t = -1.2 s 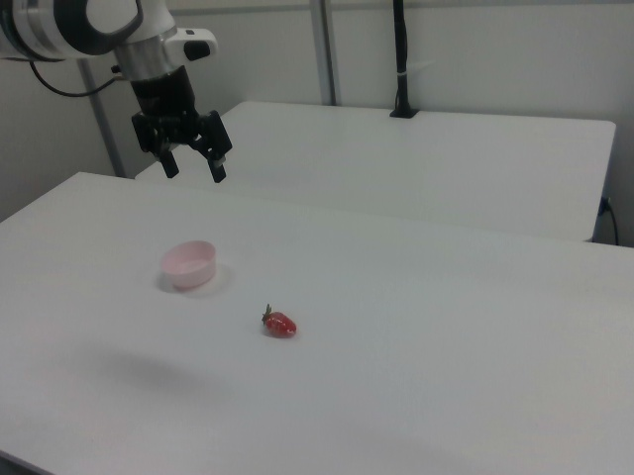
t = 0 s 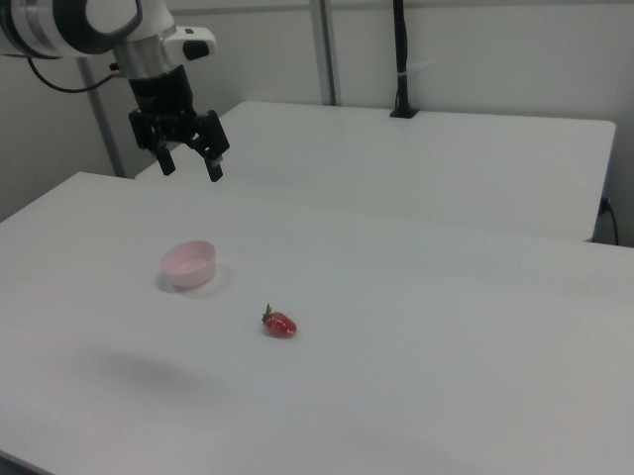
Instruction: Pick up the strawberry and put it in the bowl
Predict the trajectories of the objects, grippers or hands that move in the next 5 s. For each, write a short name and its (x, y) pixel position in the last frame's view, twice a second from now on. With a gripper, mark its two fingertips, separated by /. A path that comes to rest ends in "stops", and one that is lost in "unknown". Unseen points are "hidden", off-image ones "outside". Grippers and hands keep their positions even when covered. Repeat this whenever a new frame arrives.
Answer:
red strawberry: (279, 324) (279, 324) (279, 324) (279, 324) (279, 324) (279, 324) (275, 315) (253, 282) (191, 245) (186, 250) (186, 258)
gripper: (217, 179)/(174, 174) (217, 179)/(173, 173) (221, 190)/(179, 183) (282, 246)/(234, 237) (299, 303)/(281, 278) (284, 348)/(289, 316) (278, 332)/(280, 318) (260, 291)/(261, 277) (198, 251)/(196, 239) (193, 250)/(190, 233) (201, 234)/(198, 207)

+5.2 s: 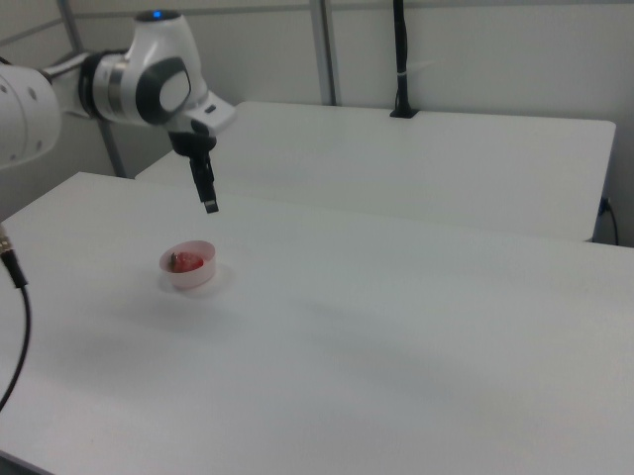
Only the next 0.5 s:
gripper: (214, 212)/(209, 185) (209, 183)/(196, 159)

